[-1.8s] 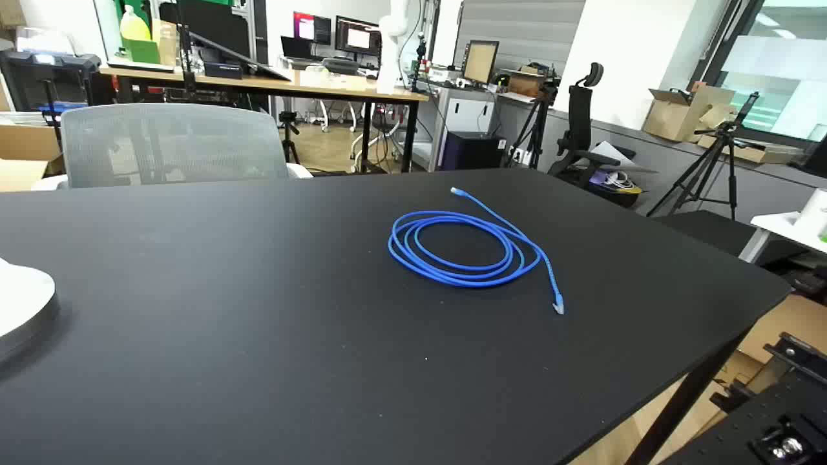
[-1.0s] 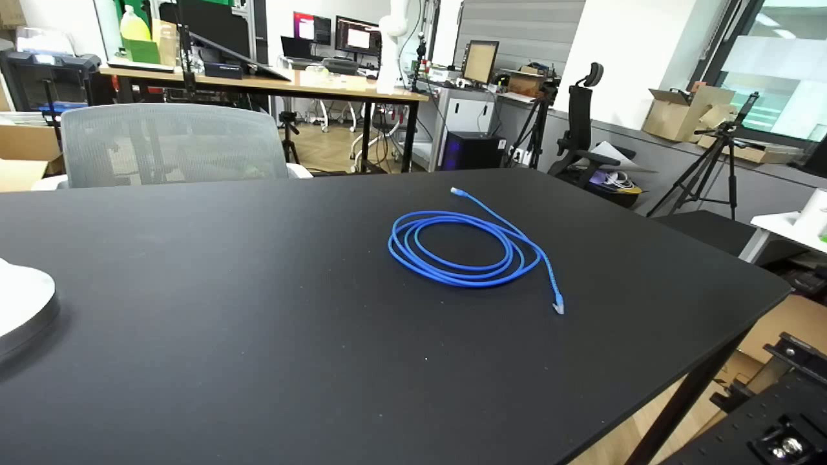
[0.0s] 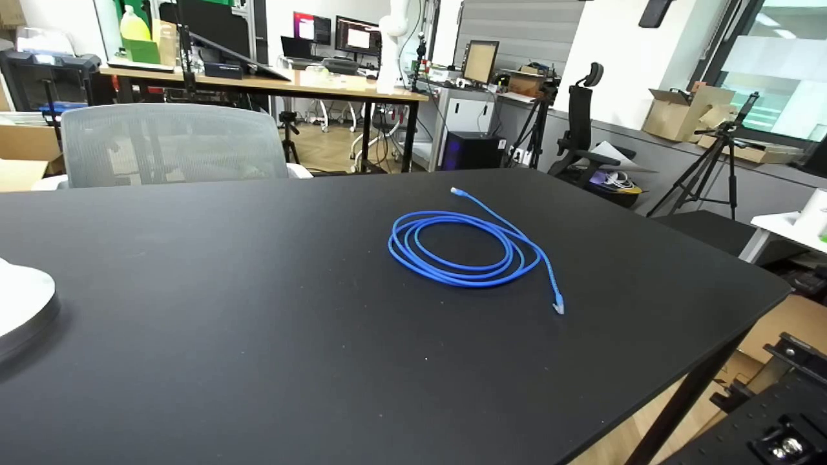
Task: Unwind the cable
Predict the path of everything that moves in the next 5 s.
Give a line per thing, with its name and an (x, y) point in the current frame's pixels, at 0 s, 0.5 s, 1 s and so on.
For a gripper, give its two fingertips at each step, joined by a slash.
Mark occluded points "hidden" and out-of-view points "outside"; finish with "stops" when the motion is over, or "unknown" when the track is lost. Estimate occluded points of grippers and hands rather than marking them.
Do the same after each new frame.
gripper: (645, 26)/(588, 2) (631, 75)/(578, 60) (584, 111)/(535, 104) (585, 125)/(536, 118) (598, 192)/(550, 184) (588, 216)/(541, 211) (579, 232)/(534, 228) (562, 248)/(524, 244) (550, 255)/(536, 253) (547, 254)/(545, 254) (545, 242)/(544, 242)

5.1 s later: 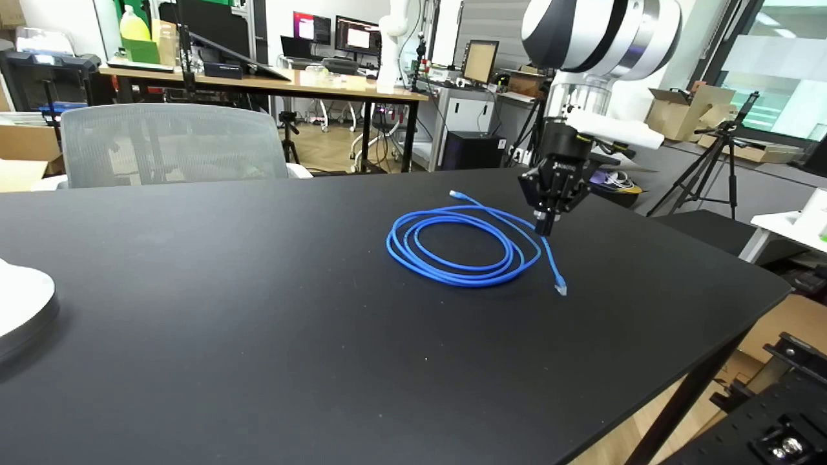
blue ethernet cable: (470, 247) (465, 234) (463, 236) (468, 244) (461, 248) (449, 244) (440, 239) (440, 240) (439, 245) (427, 241) (419, 240)
gripper: (544, 235)/(542, 235) (529, 176)/(528, 176) (512, 152)/(511, 152) (502, 147)/(502, 147) (487, 148)/(487, 148) (452, 150)/(452, 150) (429, 148)/(428, 148) (430, 151)/(430, 151) (423, 157)/(423, 158) (378, 160)/(378, 160) (358, 168)/(358, 169)

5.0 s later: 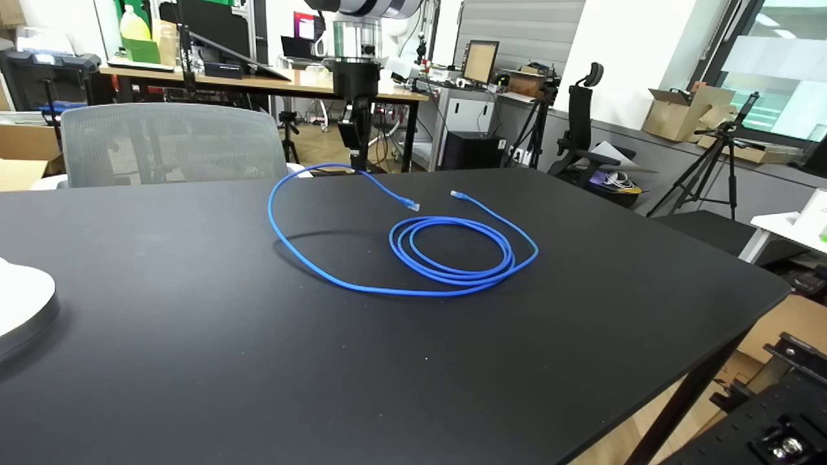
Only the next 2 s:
gripper: (358, 168)/(358, 169) (359, 174)/(353, 179) (373, 168)/(359, 175) (402, 189)/(383, 195) (418, 206)/(392, 209)

